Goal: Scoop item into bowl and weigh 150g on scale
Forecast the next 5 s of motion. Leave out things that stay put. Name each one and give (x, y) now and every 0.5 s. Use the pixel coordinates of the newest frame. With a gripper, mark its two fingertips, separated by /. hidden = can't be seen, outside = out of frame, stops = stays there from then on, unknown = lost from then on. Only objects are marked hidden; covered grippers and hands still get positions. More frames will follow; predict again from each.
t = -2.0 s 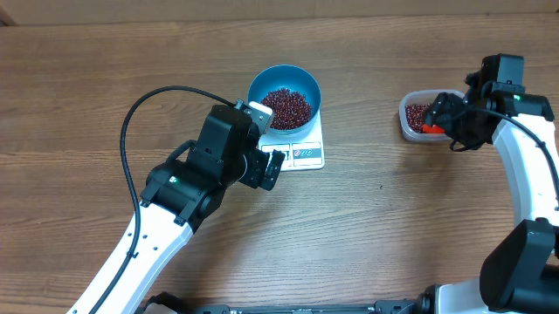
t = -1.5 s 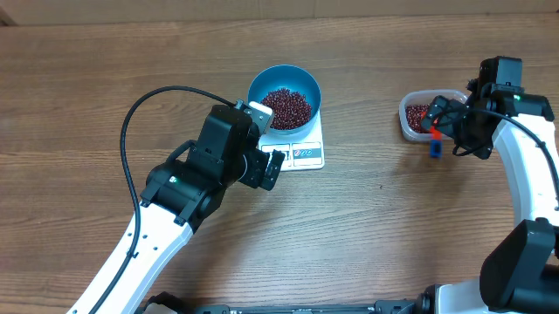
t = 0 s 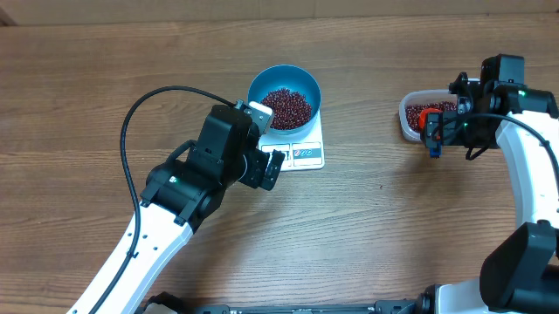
robot's left gripper: (235, 137)/(278, 156) (235, 137)/(278, 156) (235, 137)/(278, 156) (235, 137)/(278, 156) (233, 142)/(276, 160) (225, 166)/(267, 184) (213, 189)/(256, 204) (187, 174)/(232, 184) (158, 174)/(206, 178) (155, 184)/(200, 183) (152, 185)/(197, 183)

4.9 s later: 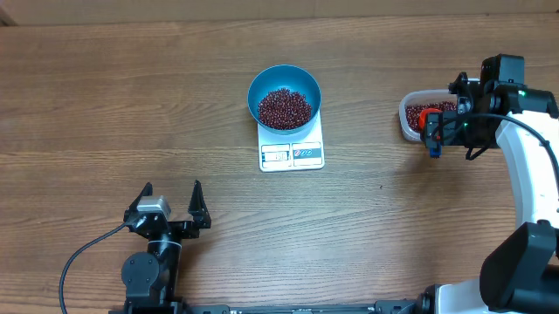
robot's right gripper: (424, 136)/(467, 137) (424, 136)/(467, 137) (424, 136)/(467, 137) (424, 136)/(468, 137) (424, 136)/(467, 137) (424, 136)/(468, 137) (424, 134)/(468, 135) (429, 94)/(475, 92) (428, 91)/(478, 84) (421, 137)/(474, 129) (417, 160)/(470, 151)

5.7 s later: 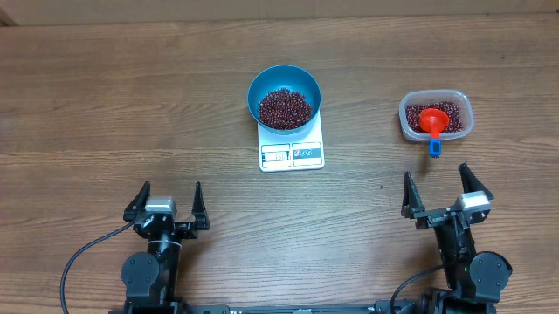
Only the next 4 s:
robot's right gripper: (409, 173)/(459, 165) (402, 178)/(449, 170) stops

